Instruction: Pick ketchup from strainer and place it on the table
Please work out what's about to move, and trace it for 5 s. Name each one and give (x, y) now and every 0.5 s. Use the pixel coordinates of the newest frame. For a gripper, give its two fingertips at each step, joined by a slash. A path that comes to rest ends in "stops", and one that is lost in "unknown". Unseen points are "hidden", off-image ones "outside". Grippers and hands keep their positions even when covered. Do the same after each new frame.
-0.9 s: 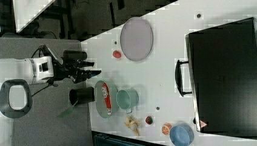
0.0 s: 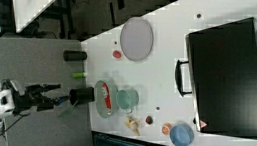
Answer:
red ketchup bottle: (106, 98) (106, 98) (106, 98) (106, 98) (107, 98) (107, 98) (107, 97) (96, 98) (87, 97) (97, 88) (108, 80)
black robot gripper: (70, 97)/(61, 86) (71, 102)/(65, 97) (75, 104)/(70, 103) (92, 99)/(86, 98) (100, 97)/(95, 97) (106, 97)/(100, 96) (110, 96)/(104, 96) (100, 97)/(93, 97) (92, 97)/(83, 96) (103, 89)/(93, 88) (114, 80)/(103, 80)

